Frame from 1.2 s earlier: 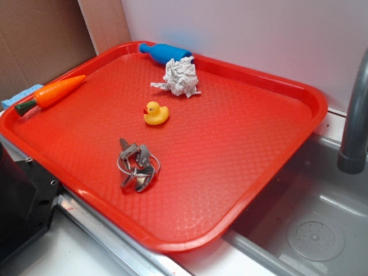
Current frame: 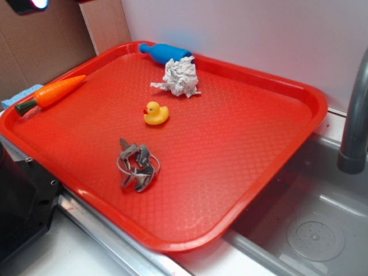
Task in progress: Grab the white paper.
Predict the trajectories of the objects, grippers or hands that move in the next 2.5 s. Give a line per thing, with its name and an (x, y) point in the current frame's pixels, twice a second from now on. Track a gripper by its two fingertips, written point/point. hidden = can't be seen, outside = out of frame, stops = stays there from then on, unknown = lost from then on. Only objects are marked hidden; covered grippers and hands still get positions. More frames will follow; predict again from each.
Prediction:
crumpled white paper: (180, 78) (180, 78) (180, 78) (168, 66) (156, 54) (147, 44)
robot's right gripper: (45, 9)/outside (104, 33)/(148, 22) (144, 60)/(184, 51) (164, 84)/(201, 78) (170, 80)/(187, 78) (146, 40)/(157, 41)

